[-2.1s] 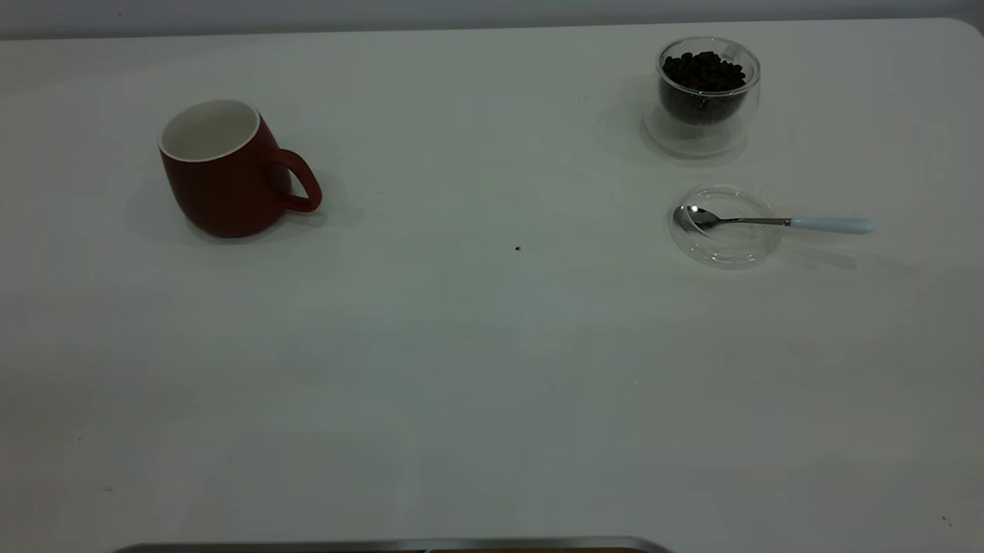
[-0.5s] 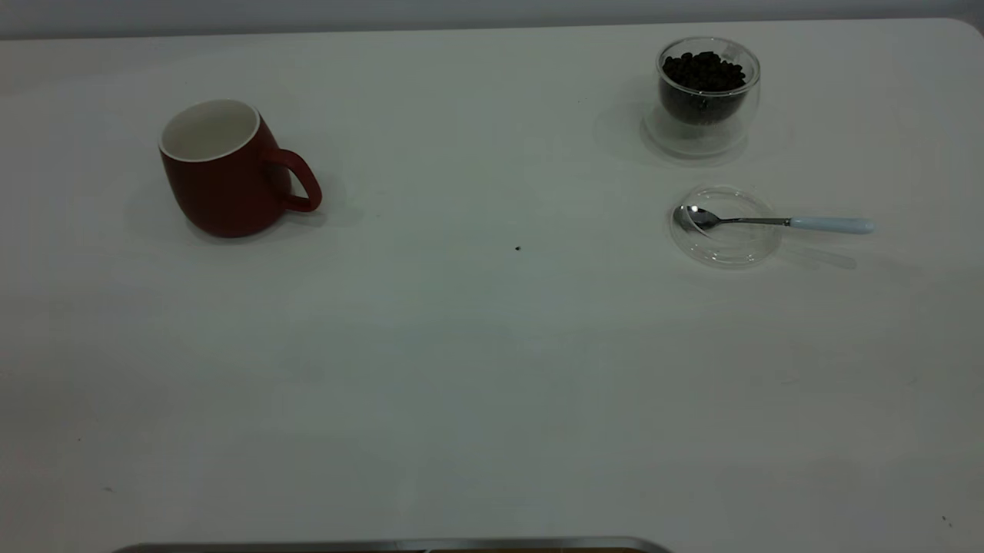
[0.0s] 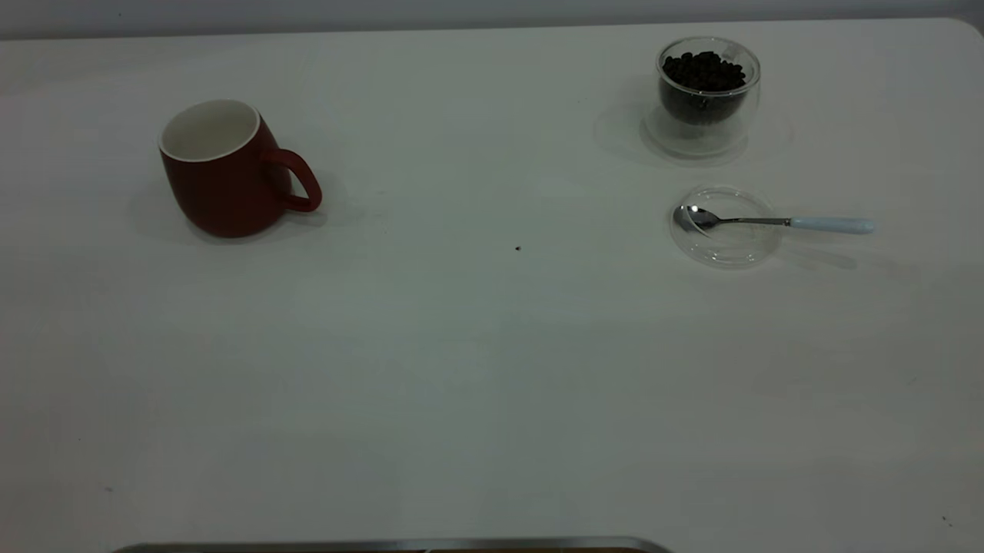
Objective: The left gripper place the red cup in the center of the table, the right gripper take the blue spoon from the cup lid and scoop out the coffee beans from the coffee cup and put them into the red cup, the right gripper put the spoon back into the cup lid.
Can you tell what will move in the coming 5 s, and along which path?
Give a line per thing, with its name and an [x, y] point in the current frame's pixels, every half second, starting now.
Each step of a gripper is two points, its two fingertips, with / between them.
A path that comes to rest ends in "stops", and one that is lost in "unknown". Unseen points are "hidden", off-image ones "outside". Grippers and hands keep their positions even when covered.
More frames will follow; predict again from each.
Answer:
red cup: [232, 169] [232, 169] [232, 169] [232, 169] [232, 169] [232, 169] [279, 166] [327, 163] [367, 160] [395, 158] [433, 161]
robot's left gripper: outside outside outside/[32, 93] [24, 96]/[94, 107] [58, 131]/[122, 142] [80, 116]/[121, 149] [173, 130]/[177, 173] [244, 130]/[244, 173] [293, 126]/[289, 173] [330, 120]/[320, 169] [372, 118]/[362, 163]

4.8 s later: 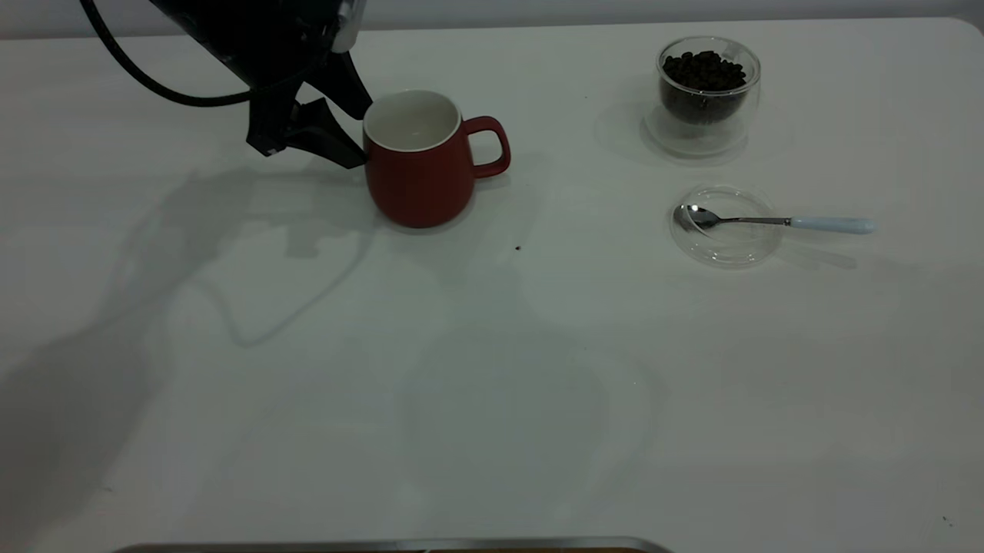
red cup: [426, 158] [447, 166] [457, 166] stops
robot's left gripper: [364, 111]/[352, 160] [382, 131]/[374, 174] [384, 111]/[382, 150] outside outside outside outside outside outside stops

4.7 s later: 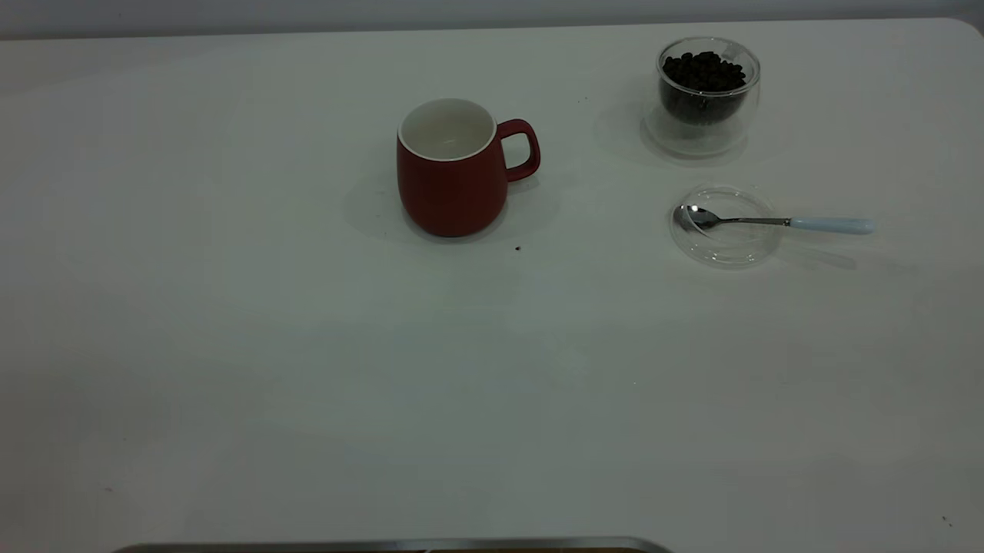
robot's right gripper: outside outside outside outside outside [935, 35]/outside [838, 94]/[873, 118] [845, 183]/[877, 210] [894, 205]/[927, 233] [858, 208]/[884, 238] [835, 210]/[859, 240]

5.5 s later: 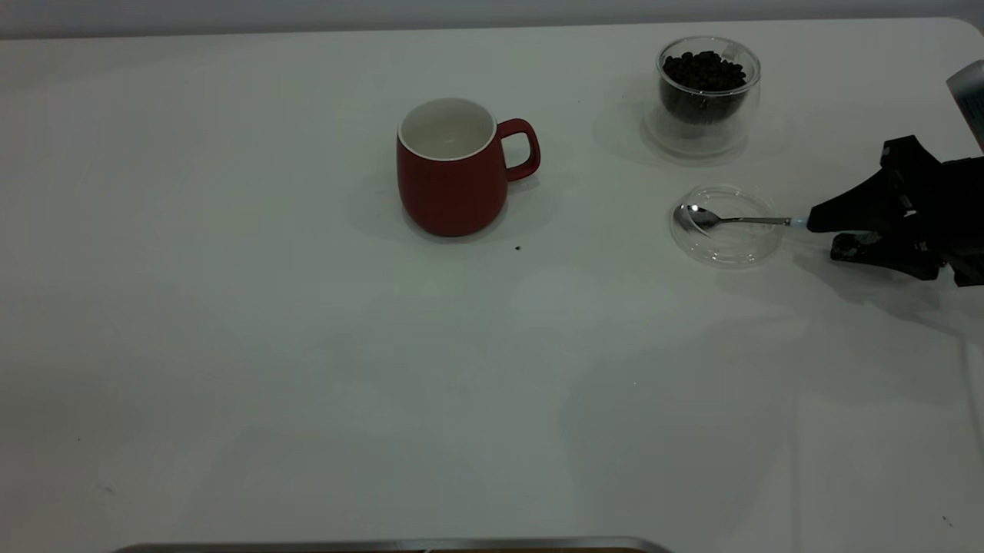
blue-handled spoon: [772, 223] [772, 222] [770, 202] [792, 139] [813, 76] [833, 15] hidden [788, 49] [778, 59] [769, 78] [759, 87]
robot's right gripper: [813, 224]/[834, 253] [814, 226]/[833, 251] [812, 218]/[819, 230] [810, 217]/[815, 225] [837, 190]/[842, 197] outside/[897, 4] outside [831, 41]/[840, 45] [816, 48]/[825, 52] [801, 71]/[808, 77] [788, 79]/[795, 87]

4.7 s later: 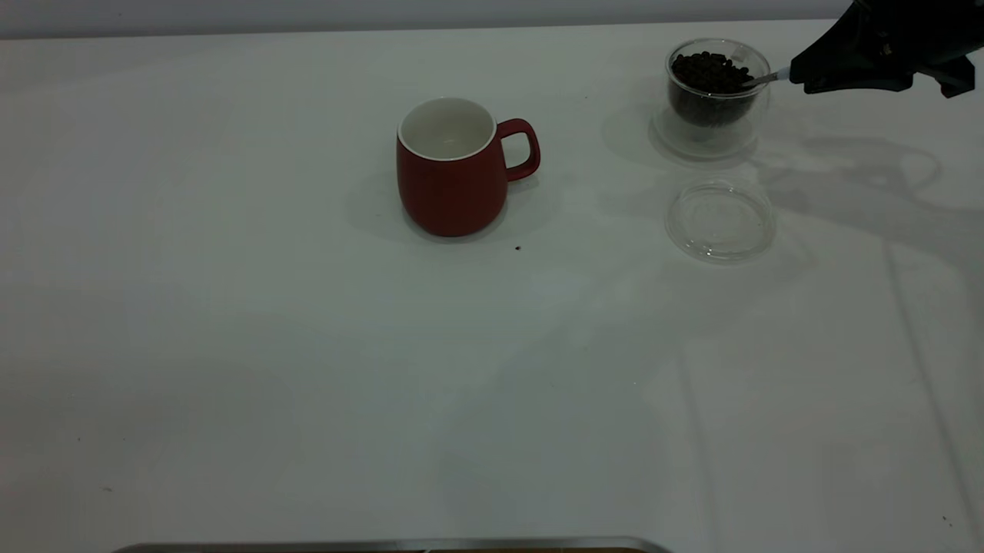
blue-handled spoon: [766, 78] [754, 93] [770, 94] [776, 103] [784, 101] [786, 101] [791, 93] [796, 85] [801, 76] [804, 76] [806, 68]
glass cup of coffee beans: [713, 98] [708, 104] [716, 108] [731, 112] stops
robot's right gripper: [798, 71]/[806, 78] [782, 93]/[789, 100] [801, 89]/[807, 97] [807, 101]/[813, 110] [814, 100]/[819, 109] [818, 98]/[823, 107] [835, 95]/[840, 105] [844, 85]/[848, 95] [844, 72]/[847, 83] [849, 67]/[852, 78] [850, 66]/[852, 77]

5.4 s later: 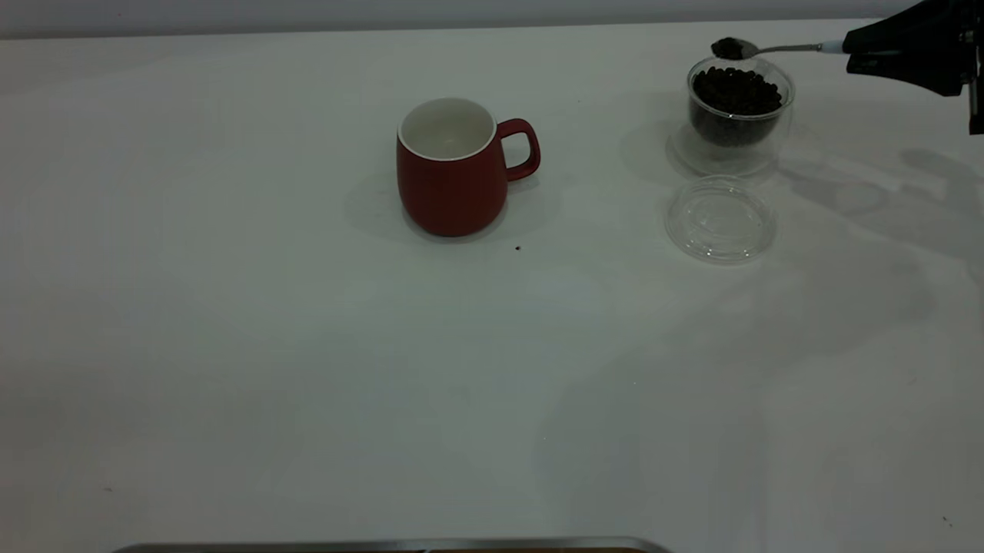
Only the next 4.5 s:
blue-handled spoon: [807, 48] [772, 31] [659, 54] [546, 79] [534, 108] [538, 114] [582, 102] [649, 88] [807, 163] [775, 221]
robot's right gripper: [850, 48]/[852, 60] [817, 33]/[818, 45] [669, 44]/[672, 56] [585, 72]/[590, 83] [569, 110]/[575, 119] [580, 106]/[587, 111] [593, 83]/[601, 86] [702, 76]/[710, 81] [861, 165]/[869, 177] [821, 225]/[827, 236]

